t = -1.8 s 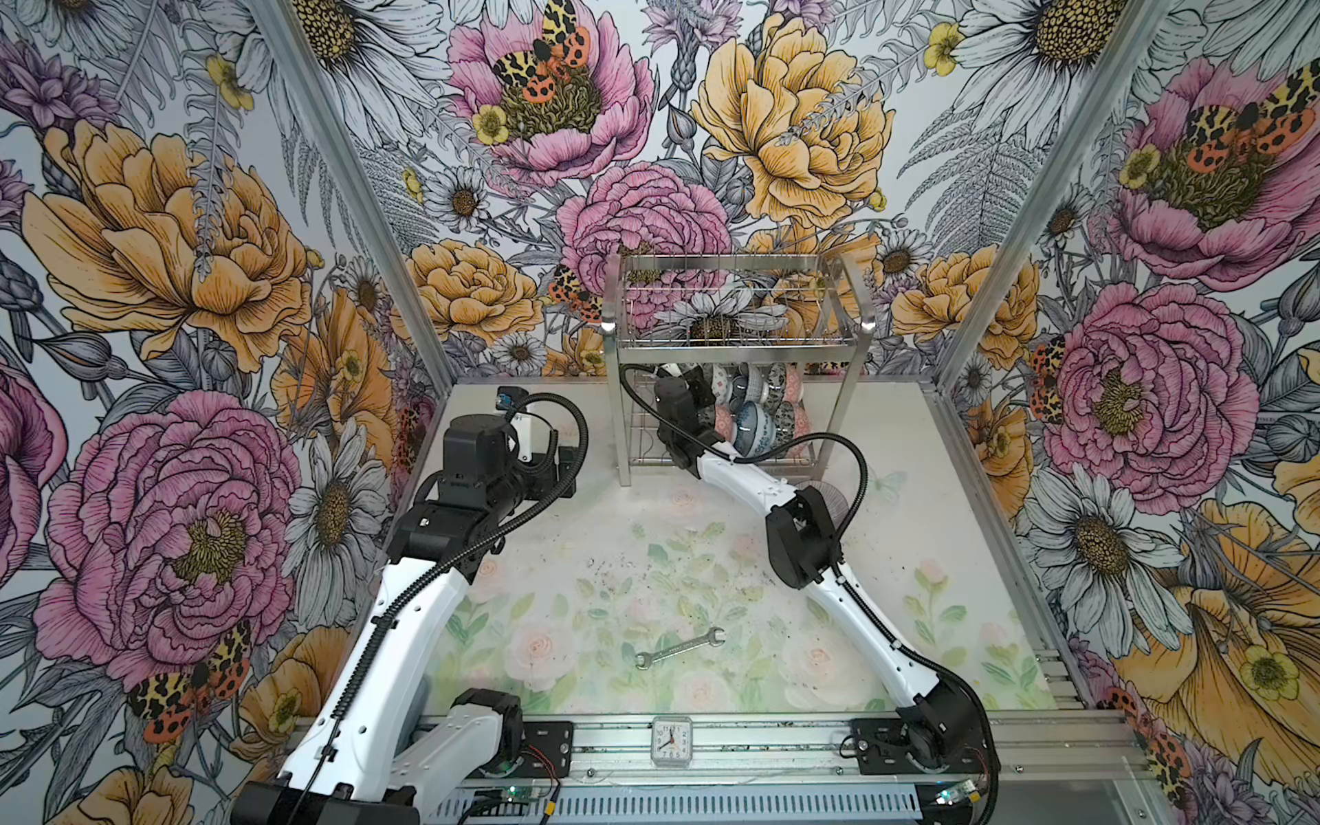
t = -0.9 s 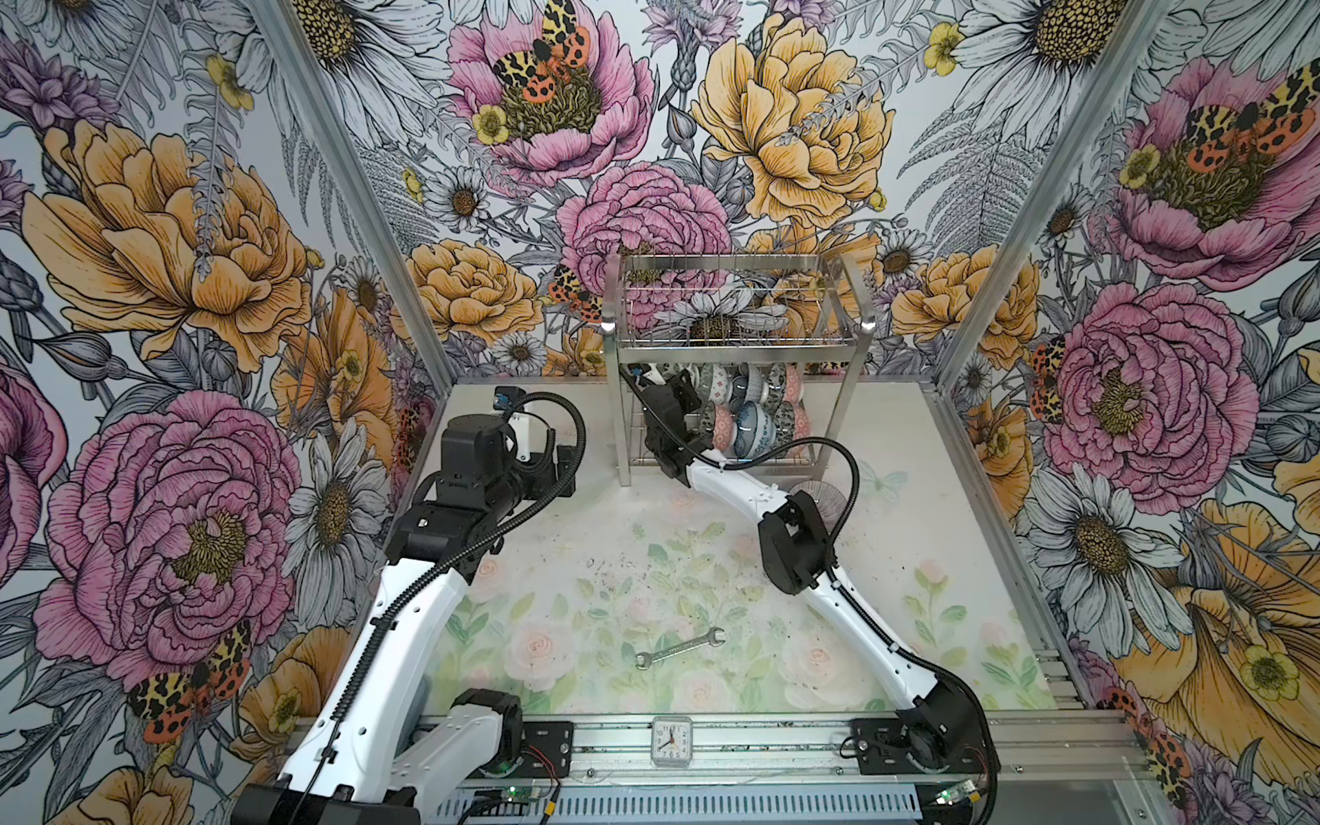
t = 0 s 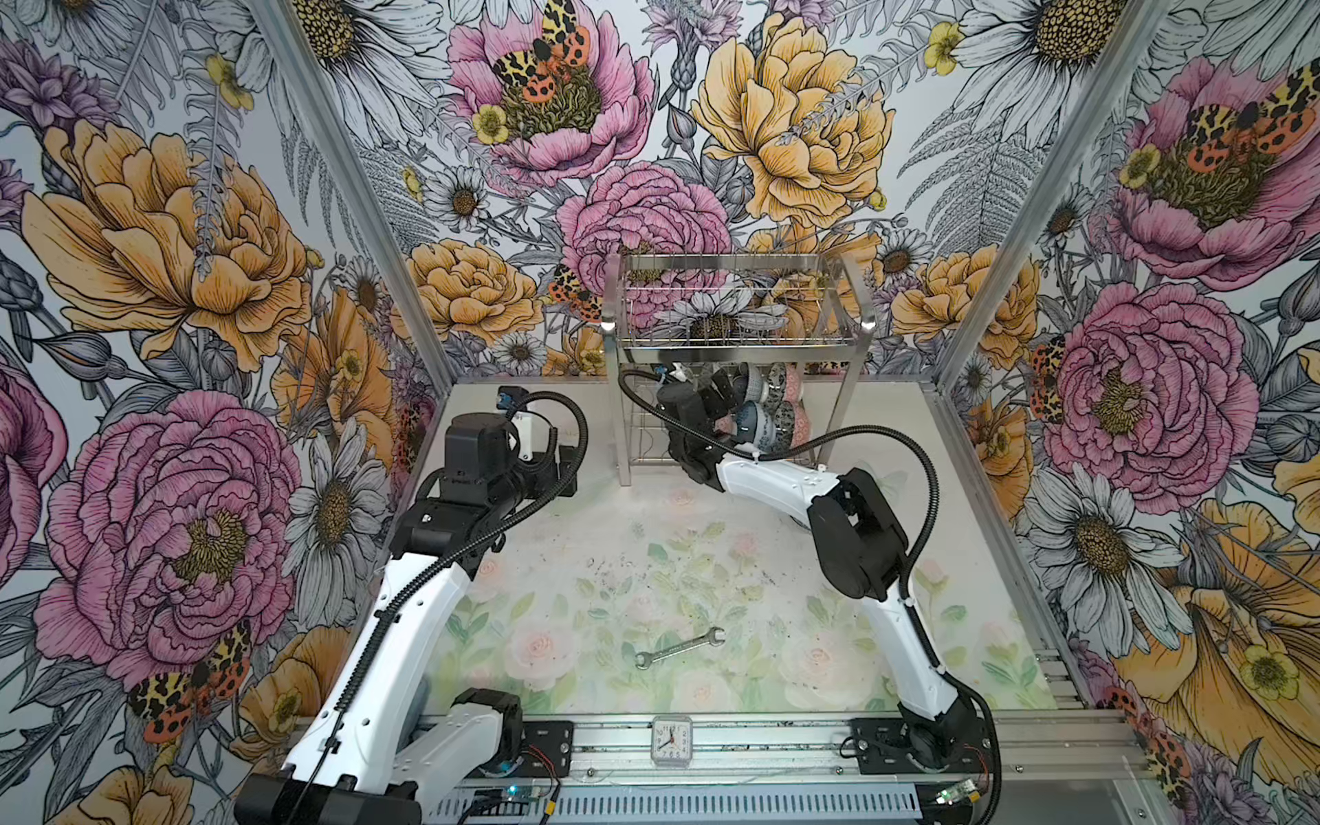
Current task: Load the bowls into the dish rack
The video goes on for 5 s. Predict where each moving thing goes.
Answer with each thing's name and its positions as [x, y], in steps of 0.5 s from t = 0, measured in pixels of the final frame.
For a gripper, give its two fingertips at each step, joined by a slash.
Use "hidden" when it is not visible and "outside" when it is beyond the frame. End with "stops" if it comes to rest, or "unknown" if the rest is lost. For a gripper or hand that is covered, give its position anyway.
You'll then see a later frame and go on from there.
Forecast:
purple striped bowl: [817, 505] [817, 505] [817, 505] [817, 505] [817, 505] [817, 505] [817, 505] [813, 505] [808, 502] [803, 498] [747, 497]
left gripper: [516, 427]/[555, 427] [530, 429]/[567, 429] [613, 455]/[651, 457] [696, 470]/[733, 478] [771, 473]/[797, 492] [790, 481]/[806, 499] [794, 488]/[800, 501] [793, 490]/[793, 501] [790, 488]/[787, 498] [786, 483]/[782, 494] [724, 484]/[726, 490]
right gripper: [697, 373]/[728, 377] [720, 402]/[757, 408] [792, 447]/[808, 478] [839, 479]/[841, 527] [837, 483]/[841, 531] [831, 483]/[838, 533] [826, 481]/[834, 529] [826, 479]/[835, 528] [826, 478]/[836, 528] [825, 478]/[837, 528] [777, 481]/[797, 527]

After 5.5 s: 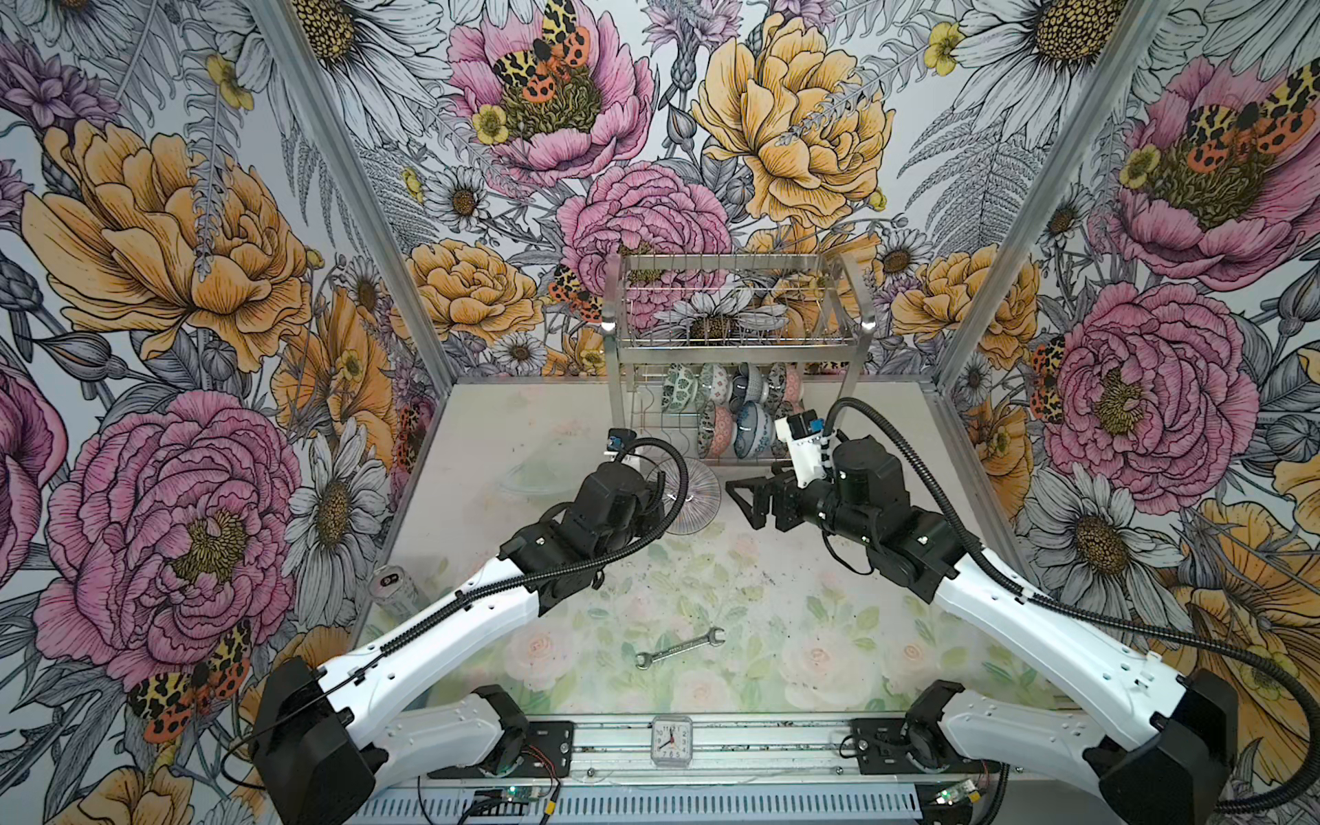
purple striped bowl: [687, 497] [679, 479] [685, 469] hidden hidden hidden hidden hidden hidden hidden hidden
left gripper: [658, 485]/[666, 487] [648, 466]/[656, 468] [654, 457]/[662, 459] [625, 444]/[641, 446] [582, 432]/[609, 432] [542, 422]/[579, 422] [526, 431]/[563, 431] stops
right gripper: [726, 485]/[753, 526] [696, 461]/[713, 497] [692, 453]/[703, 473] [696, 439]/[706, 450] [700, 419]/[710, 426] [702, 402]/[713, 404] [694, 403]/[704, 403] [686, 410]/[697, 408] stops

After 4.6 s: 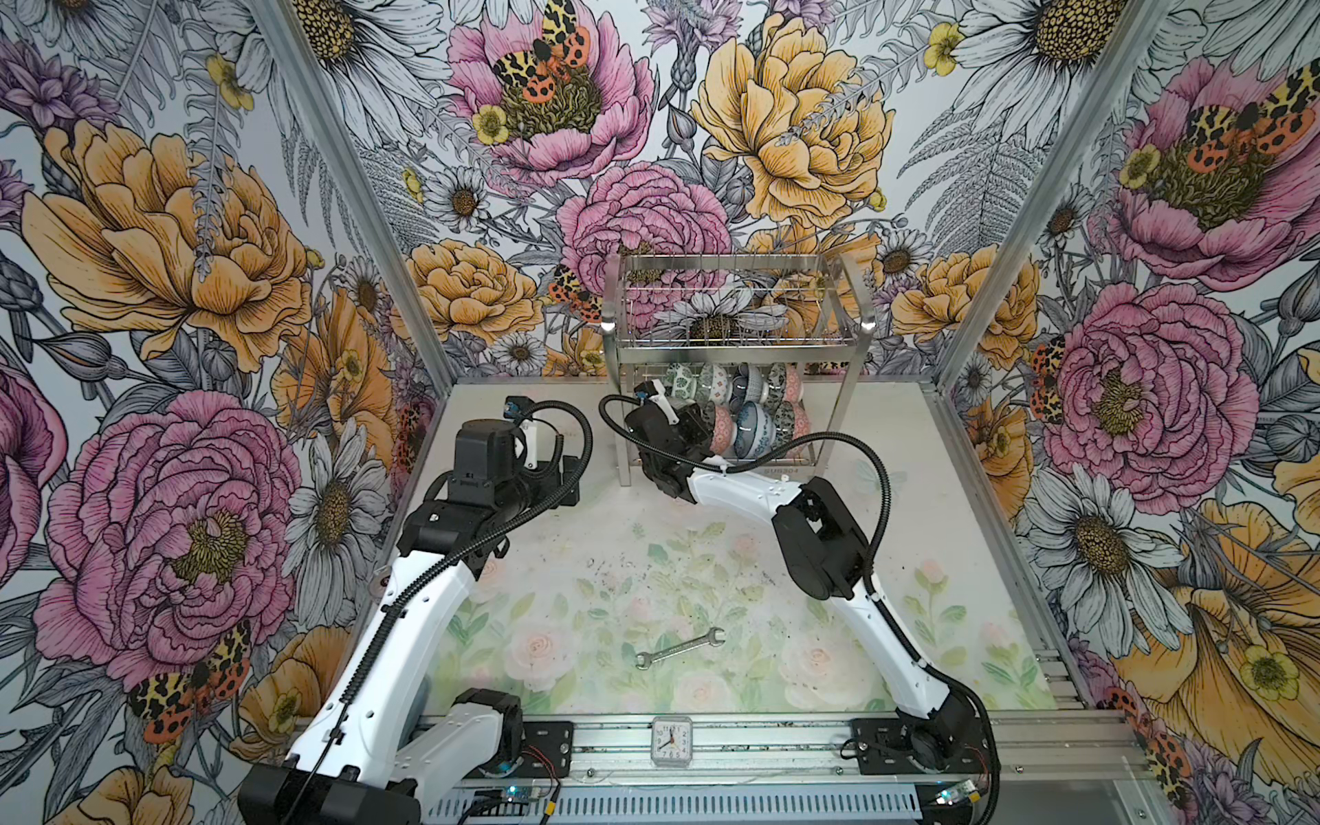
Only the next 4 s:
left gripper: [524, 433]/[561, 433] [524, 433]/[561, 433] [524, 433]/[561, 433] [524, 433]/[561, 433] [524, 433]/[561, 433] [506, 437]/[545, 437] [481, 485]/[538, 477] [463, 504]/[525, 486] [478, 493]/[540, 477]
right gripper: [681, 410]/[691, 408] [679, 412]/[693, 410] [666, 415]/[689, 412] [661, 407]/[689, 402] [678, 408]/[710, 404] [727, 432]/[769, 417] [817, 463]/[872, 455] [863, 479]/[923, 476] [865, 476]/[926, 477]

